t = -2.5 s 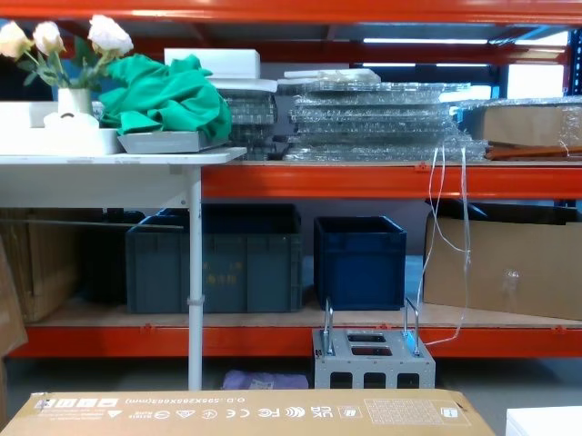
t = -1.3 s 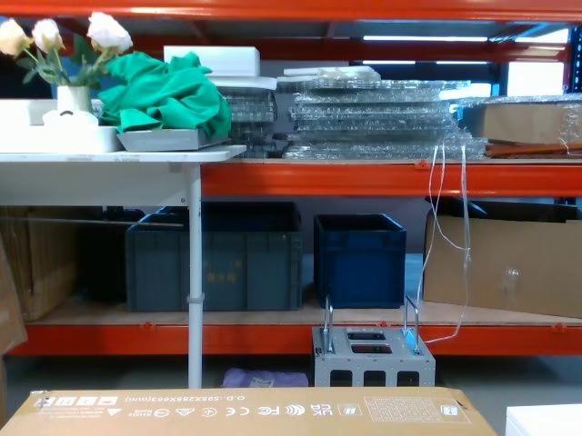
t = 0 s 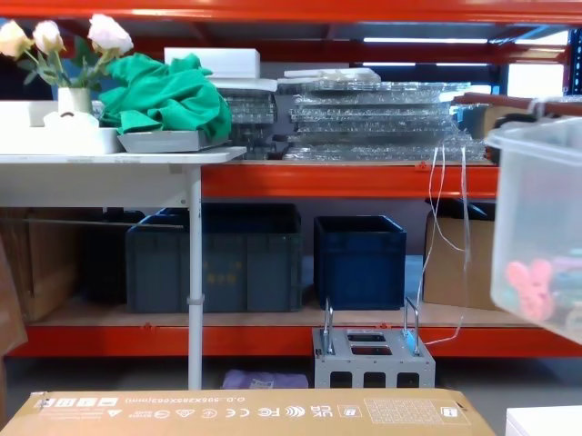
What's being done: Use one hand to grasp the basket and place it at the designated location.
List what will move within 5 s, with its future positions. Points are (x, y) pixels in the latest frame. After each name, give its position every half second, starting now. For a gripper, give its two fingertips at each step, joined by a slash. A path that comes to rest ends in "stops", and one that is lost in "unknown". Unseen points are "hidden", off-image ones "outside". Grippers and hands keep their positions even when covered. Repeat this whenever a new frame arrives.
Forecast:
clear plastic basket with brown handle and clothespins: (553, 225) (525, 254) (498, 284) (461, 312) (426, 339) (411, 362) (406, 382) (401, 403) (397, 414) (396, 419) (396, 422)
black robot gripper: outside outside (559, 176)/(567, 184) (535, 197)/(541, 206) (498, 255)/(504, 265) (477, 316)/(483, 325) (468, 371)/(476, 375) (460, 425)/(469, 426) (456, 434)/(465, 434) (452, 434)/(465, 434) (446, 434)/(466, 434)

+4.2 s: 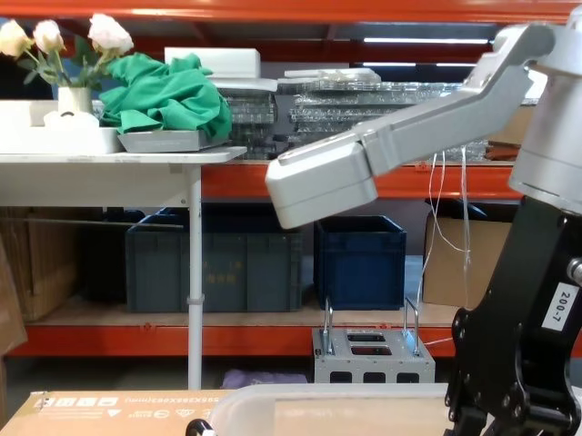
black robot gripper: (455, 434)/(464, 434) (449, 434)/(465, 434) (444, 434)/(466, 434) (439, 434)/(477, 434) (440, 409)/(501, 434) (449, 327)/(490, 392) (455, 282)/(494, 349) (447, 312)/(488, 388) (441, 370)/(497, 420) (437, 419)/(501, 434) (434, 434)/(492, 434)

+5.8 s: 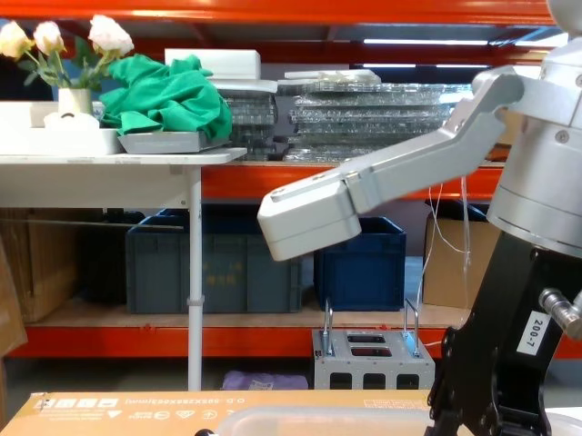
clear plastic basket with brown handle and clothespins: (396, 425) (399, 415) (402, 405) (405, 395) (437, 369) (485, 328) (522, 291) (561, 268) hidden hidden hidden
black robot gripper: (436, 434)/(459, 434) (446, 426)/(463, 431) (456, 417)/(467, 425) (466, 407)/(470, 420) (490, 333)/(494, 343) (537, 264)/(540, 272) outside outside outside outside outside

